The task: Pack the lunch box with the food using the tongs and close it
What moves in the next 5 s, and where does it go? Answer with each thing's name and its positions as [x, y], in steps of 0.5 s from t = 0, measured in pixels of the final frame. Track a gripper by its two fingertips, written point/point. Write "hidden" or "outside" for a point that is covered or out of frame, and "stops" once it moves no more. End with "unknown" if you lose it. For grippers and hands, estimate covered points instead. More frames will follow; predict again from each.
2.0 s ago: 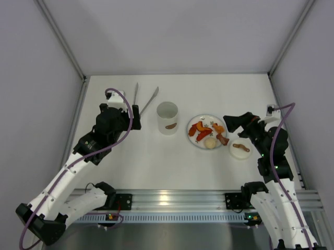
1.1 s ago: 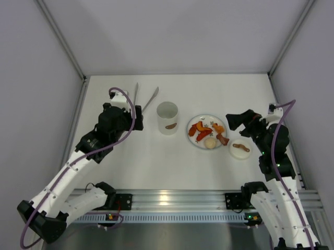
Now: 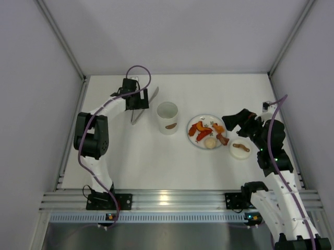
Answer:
metal tongs: [142, 103] [142, 103] [140, 103] [139, 105] [139, 107] [138, 108] [138, 109] [138, 106] [133, 93] [139, 86] [168, 95]
robot's left gripper: [131, 108]/[147, 107] [132, 106]/[147, 106] [134, 107]/[144, 106] [136, 110]/[143, 109] [135, 111]/[145, 109] [132, 114]/[143, 113] [131, 114]/[143, 113] [135, 113]/[142, 113] [131, 101]/[138, 100] [138, 90]/[146, 89] [169, 95]/[177, 97]
robot's right gripper: [224, 117]/[238, 121] [224, 117]/[238, 121] [223, 118]/[238, 122] [223, 118]/[238, 122] [223, 118]/[237, 122] [223, 118]/[238, 122] [223, 119]/[237, 123] [224, 119]/[238, 123] [224, 120]/[238, 124] [225, 118]/[239, 122] [231, 118]/[247, 123]

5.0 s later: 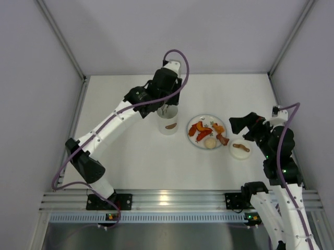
metal tongs: [169, 95] [189, 121] [197, 143] [198, 146] [199, 149] [200, 151] [199, 152] [198, 150] [193, 143] [172, 122] [163, 119]
round pale bun: [210, 143] [210, 143] [210, 143] hidden hidden hidden hidden hidden [209, 129] [182, 105] [170, 103]
robot's left gripper: [169, 95]/[177, 97] [187, 123]/[194, 127] [193, 143]/[200, 148] [194, 147]/[202, 153] [195, 150]/[203, 156] [194, 151]/[203, 157] [196, 153]/[201, 155] [196, 151]/[199, 154] [193, 145]/[197, 148] [170, 123]/[174, 125] [157, 117]/[162, 118]
robot's right gripper: [231, 118]/[247, 123] [247, 117]/[265, 125] [247, 119]/[266, 127] stops

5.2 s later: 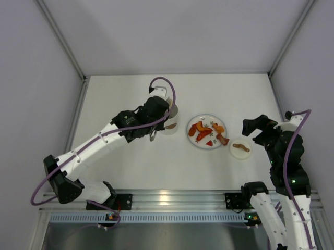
metal tongs: [160, 119] [160, 122] [181, 130] [202, 139] [211, 149] [212, 151] [213, 150] [213, 150] [212, 151] [211, 150] [210, 148]
robot's left gripper: [157, 120]/[162, 121] [155, 122]/[164, 124] [174, 118]/[183, 121] [198, 140]/[206, 146] [207, 152]/[214, 158] [207, 151]/[214, 157] [209, 149]/[216, 155] [208, 149]/[215, 155] [209, 150]/[213, 153] [208, 148]/[211, 151] [205, 145]/[208, 148]

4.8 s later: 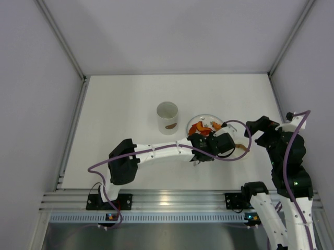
metal tongs: [210, 149] [209, 145] [202, 139] [181, 127] [166, 124] [160, 126] [161, 124] [165, 117] [187, 118] [202, 125] [207, 126]
robot's left gripper: [207, 147]/[210, 150] [205, 143]/[208, 145] [202, 137]/[206, 139] [183, 122]/[187, 125] [158, 121]/[163, 122] [155, 124]/[159, 125] [156, 123]/[162, 125] [161, 116]/[168, 118] [184, 117]/[191, 121] [198, 128]/[205, 132] [203, 127]/[212, 132]
robot's right gripper: [248, 122]/[268, 129] [248, 121]/[268, 128] [247, 121]/[267, 128] [245, 121]/[264, 127] stops

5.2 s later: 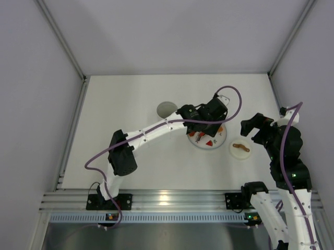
metal tongs: [209, 126] [210, 130] [210, 133] [210, 133] [210, 134] [210, 135] [210, 136] [209, 136] [209, 135] [209, 132] [198, 126]
orange fried food piece: [217, 127] [217, 127] [217, 127] hidden hidden hidden [218, 128] hidden hidden [217, 122] [209, 115]
robot's left gripper: [205, 126]/[213, 131] [204, 130]/[212, 135] [204, 132]/[212, 137] [204, 133]/[213, 138] [203, 134]/[212, 139] [204, 135]/[213, 140] [205, 136]/[211, 140] [203, 136]/[210, 141] [203, 137]/[210, 141] [204, 136]/[209, 139] [200, 124]/[205, 127]

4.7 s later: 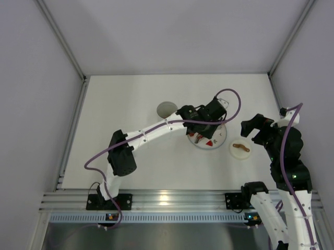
metal tongs: [208, 129] [190, 122] [167, 121] [161, 123] [173, 126] [185, 134] [191, 142] [193, 144] [195, 145] [197, 143] [194, 138]
orange fried food piece: [217, 122] [202, 108] [177, 104] [169, 109] hidden hidden hidden hidden hidden hidden hidden
red sausage: [204, 135] [204, 135] [204, 135] [204, 135] [204, 135] [204, 135] [204, 135] hidden hidden [210, 137] [208, 128]
robot's left gripper: [205, 131]/[210, 134] [187, 122]/[193, 124] [159, 123]/[165, 125] [151, 122]/[162, 125] [158, 120]/[168, 123] [183, 135]/[192, 140] [184, 144]/[193, 149] [184, 145]/[192, 151] [189, 147]/[194, 151] [192, 147]/[197, 151] [190, 141]/[195, 145]

